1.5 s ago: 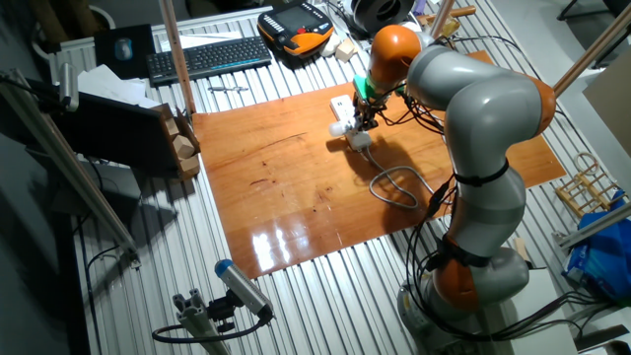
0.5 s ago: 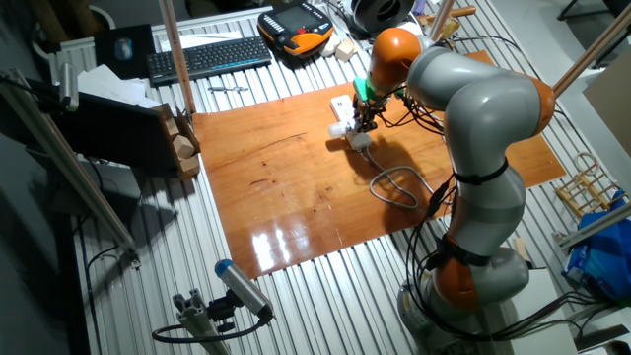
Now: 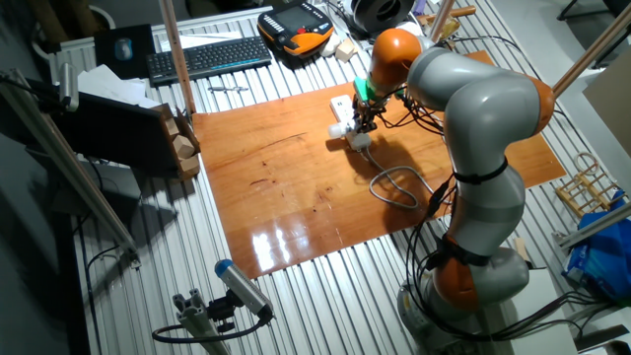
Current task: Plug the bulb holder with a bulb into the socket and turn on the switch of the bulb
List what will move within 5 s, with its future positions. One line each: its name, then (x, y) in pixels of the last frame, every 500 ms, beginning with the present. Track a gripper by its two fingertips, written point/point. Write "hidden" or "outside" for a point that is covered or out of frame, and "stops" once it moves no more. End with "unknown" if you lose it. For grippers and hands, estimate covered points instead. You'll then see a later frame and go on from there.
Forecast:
gripper: (354, 122)/(358, 132) (354, 122)/(358, 132) (354, 123)/(358, 133) (354, 123)/(358, 133) (354, 119)/(360, 133) (355, 114)/(362, 131) (356, 112)/(363, 125) (363, 114)/(366, 119) (367, 120)/(367, 120) (366, 124)/(366, 124) (365, 127)/(365, 127)

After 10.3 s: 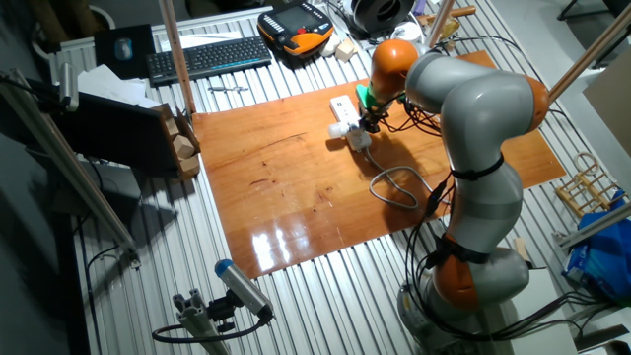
gripper: (361, 130)/(361, 130) (362, 130)/(362, 130) (363, 127)/(363, 127) (366, 121)/(366, 121) (364, 117)/(364, 117) (360, 118)/(360, 118) (359, 120)/(359, 120) stops

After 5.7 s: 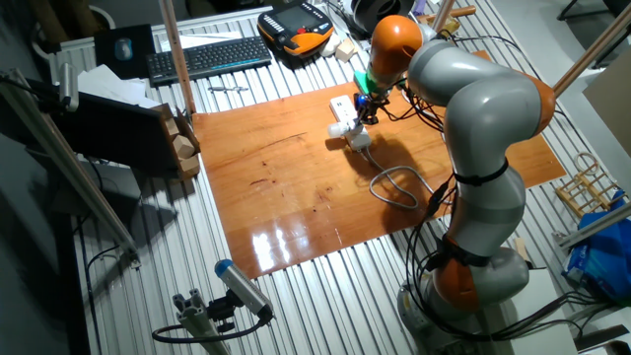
gripper: (358, 124)/(358, 124) (358, 125)/(358, 125) (358, 125)/(358, 125) (358, 122)/(358, 122) (362, 118)/(362, 118) (366, 113)/(366, 113) stops

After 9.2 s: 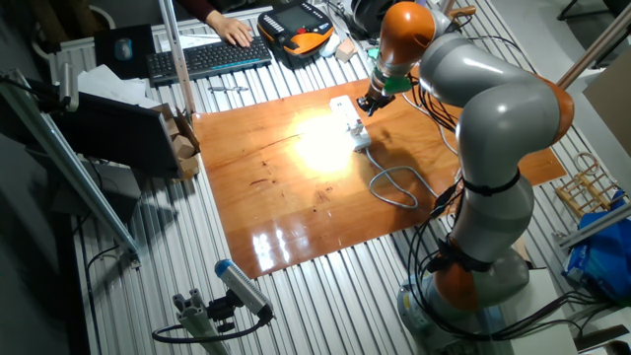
gripper: (367, 116)/(367, 116) (369, 117)/(369, 117) (370, 117)/(370, 117) (370, 117)/(370, 117) (370, 118)/(370, 118) (374, 121)/(374, 121) (377, 124)/(377, 124) stops

